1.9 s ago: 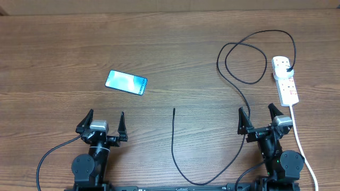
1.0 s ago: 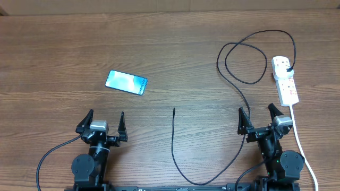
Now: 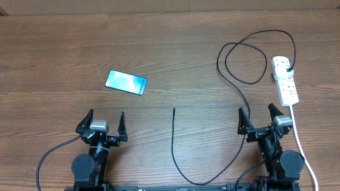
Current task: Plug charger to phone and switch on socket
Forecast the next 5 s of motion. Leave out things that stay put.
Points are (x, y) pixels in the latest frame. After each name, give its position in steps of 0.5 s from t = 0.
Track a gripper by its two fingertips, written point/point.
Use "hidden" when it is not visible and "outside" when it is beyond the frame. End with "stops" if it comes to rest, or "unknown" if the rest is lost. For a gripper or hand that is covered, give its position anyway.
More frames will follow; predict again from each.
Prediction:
robot's left gripper: (93, 111)/(122, 113) (93, 111)/(122, 113) (93, 111)/(122, 113) (87, 109)/(117, 111) (80, 85)/(112, 85) (81, 72)/(110, 65) (93, 84)/(116, 69) (98, 79)/(119, 59) (108, 82)/(123, 60) (118, 91)/(130, 72) (118, 90)/(129, 71)

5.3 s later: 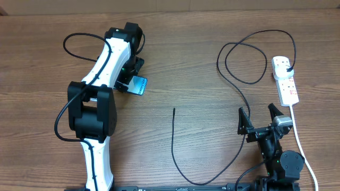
robot's left gripper: (120, 91)/(132, 73) (117, 91)/(130, 72) (117, 87)/(129, 65) (122, 95)/(132, 73) (121, 92)/(129, 70) (121, 94)/(128, 72) (120, 93)/(128, 72) (120, 94)/(128, 73) (121, 95)/(130, 75) stops

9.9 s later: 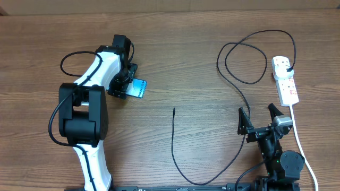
smartphone with blue screen: (126, 86) (126, 86) (126, 86) (126, 86) (126, 87) (134, 79) (145, 66) (154, 55) stops
robot's left gripper: (122, 97)/(130, 77) (122, 97)/(130, 77) (123, 95)/(130, 79) (124, 94)/(129, 79) (124, 94)/(129, 79) (126, 82)/(133, 66) (148, 68)/(153, 49) (152, 64)/(155, 43) stops

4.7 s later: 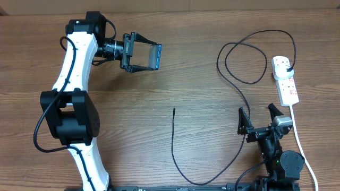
smartphone with blue screen: (155, 56) (155, 56) (155, 57) (152, 61) (149, 65) (147, 68) (144, 72) (141, 76) (142, 78) (146, 78) (149, 78)
robot's left gripper: (153, 66)/(155, 44) (153, 66)/(155, 44) (153, 67)/(155, 45) (153, 67)/(155, 45) (151, 69)/(155, 48) (138, 80)/(146, 62) (135, 85)/(145, 69) (136, 86)/(146, 70) (135, 86)/(145, 70) (135, 86)/(145, 70) (140, 86)/(149, 69)
robot's right gripper: (242, 109)/(269, 104) (242, 109)/(269, 104) (242, 109)/(269, 104) (242, 109)/(269, 104) (242, 109)/(269, 104) (242, 109)/(269, 104) (242, 108)/(269, 104) (235, 112)/(262, 103) (237, 90)/(263, 80) (217, 73)/(219, 69) (217, 71)/(217, 73)

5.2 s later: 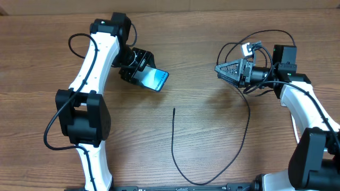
smartphone with blue screen: (150, 77) (153, 76) (154, 76) (160, 78) (168, 78) (171, 78) (171, 79) (172, 79) (173, 79) (175, 80) (179, 81)
robot's left gripper: (144, 85)/(153, 68) (147, 84)/(155, 68) (147, 85)/(155, 68) (156, 85)/(163, 69) (166, 86)/(174, 69) (170, 86)/(177, 69) (170, 86)/(178, 69) (171, 87)/(179, 69) (171, 86)/(179, 69) (169, 90)/(179, 67) (156, 84)/(170, 62)
robot's right gripper: (216, 69)/(218, 74) (197, 69)/(206, 78) (189, 67)/(199, 79) (172, 74)/(185, 84) (170, 75)/(184, 84) (175, 77)/(184, 82) (178, 79)/(182, 81) (179, 79)/(180, 80) (179, 80)/(180, 80) (181, 81)/(181, 81) (186, 81)/(186, 81)

